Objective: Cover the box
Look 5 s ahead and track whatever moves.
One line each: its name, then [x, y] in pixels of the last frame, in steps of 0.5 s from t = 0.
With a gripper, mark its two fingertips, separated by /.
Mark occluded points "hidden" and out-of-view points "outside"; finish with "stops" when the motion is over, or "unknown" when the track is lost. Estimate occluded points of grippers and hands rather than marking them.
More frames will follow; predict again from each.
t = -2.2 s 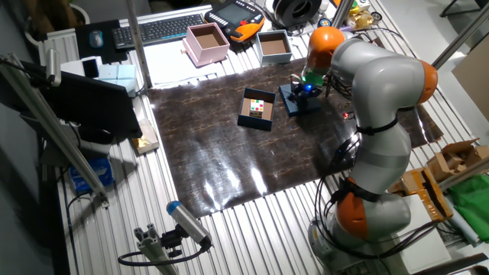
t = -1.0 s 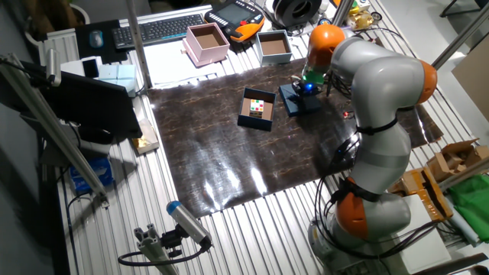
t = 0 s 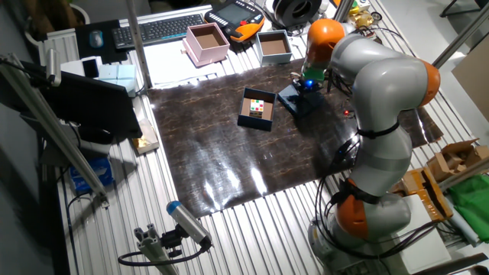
dark blue box lid with ribbon bow: [300, 99] [302, 98] [303, 94] [302, 91] [299, 89] [291, 90] [283, 93] [279, 96] stops
gripper: [300, 93]/[300, 93] [301, 91]/[301, 91] [303, 88]/[303, 88] [302, 86]/[303, 86] [299, 84]/[299, 84] [291, 84]/[291, 84] [282, 88]/[282, 88] [277, 91]/[278, 91] stops

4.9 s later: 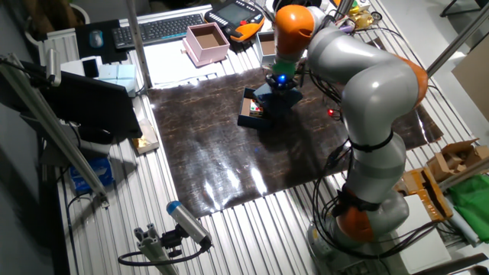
dark blue box lid with ribbon bow: [277, 98] [277, 98] [273, 98] [268, 97] [264, 98] [262, 98] [260, 99] [257, 100] stops
gripper: [277, 91]/[277, 91] [277, 91]/[277, 92] [273, 91]/[274, 91] [269, 91]/[269, 91] [265, 91]/[265, 92] [262, 91]/[262, 91] [260, 92]/[260, 92] [257, 93]/[257, 93] stops

